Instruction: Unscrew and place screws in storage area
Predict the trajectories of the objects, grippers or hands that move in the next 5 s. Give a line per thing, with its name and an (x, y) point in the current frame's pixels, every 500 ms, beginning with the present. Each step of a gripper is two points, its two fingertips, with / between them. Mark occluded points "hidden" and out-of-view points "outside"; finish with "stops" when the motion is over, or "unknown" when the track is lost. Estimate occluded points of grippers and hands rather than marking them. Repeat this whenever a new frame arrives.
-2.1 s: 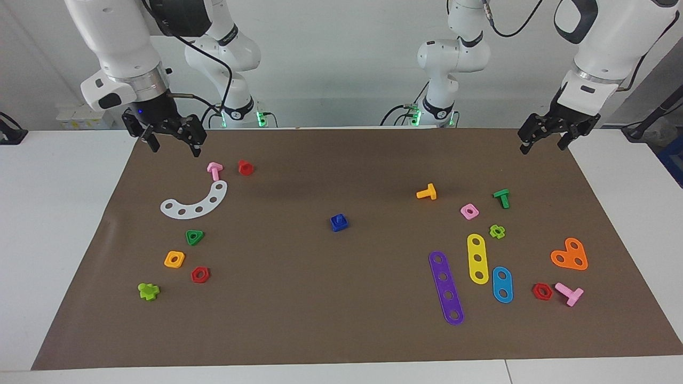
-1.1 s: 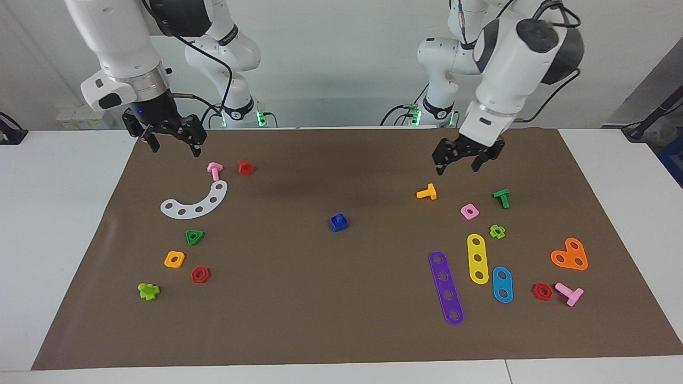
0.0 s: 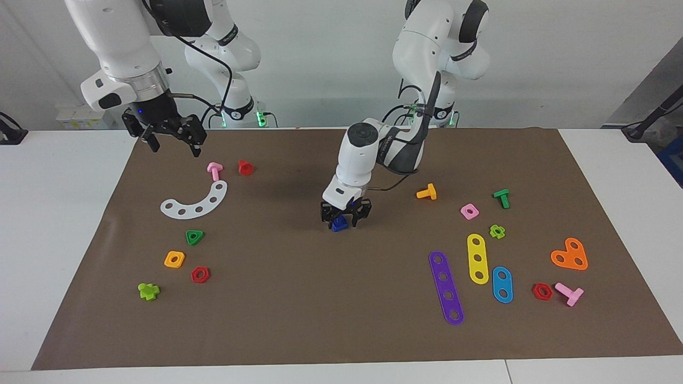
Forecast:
blue square nut: (338, 221) (342, 220) (350, 221) (386, 223) (437, 224) (442, 220) stops
robot's left gripper: (330, 227)/(352, 225) (333, 226)/(350, 227) (337, 227)/(352, 228) (372, 234)/(388, 234) (436, 226)/(451, 225) (437, 224)/(451, 222) (458, 225)/(486, 222) (529, 200)/(559, 198) (546, 153)/(580, 151) (543, 146)/(578, 144) (534, 145)/(571, 144)
robot's right gripper: (158, 149)/(196, 154) (158, 149)/(196, 154) (158, 149)/(196, 154) (157, 149)/(196, 154) (167, 151)/(205, 155) (222, 169)/(257, 171) (297, 195)/(327, 197) (322, 211)/(348, 212) (338, 224)/(357, 224) (338, 225)/(355, 225) (344, 225)/(350, 225)

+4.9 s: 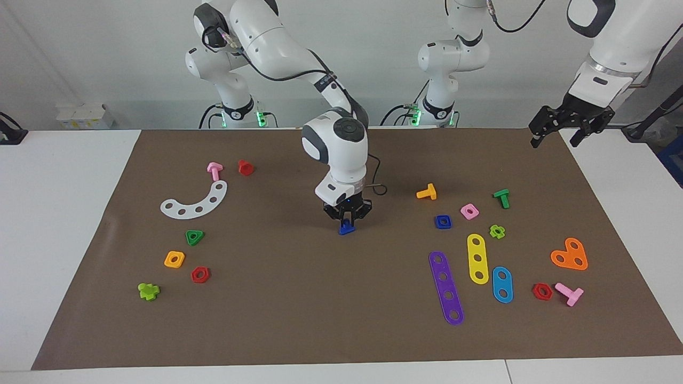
blue triangle-head screw: (346, 227) (343, 226) (292, 226) (239, 235) stops
robot's right gripper: (342, 225)/(352, 225) (341, 224)/(346, 224) (282, 223)/(288, 224) (229, 233)/(235, 234) (225, 234)/(231, 236) (214, 230)/(237, 236) (182, 207)/(215, 214) (164, 161)/(200, 169) (164, 150)/(201, 155) (160, 143)/(197, 149) (158, 146)/(196, 152)

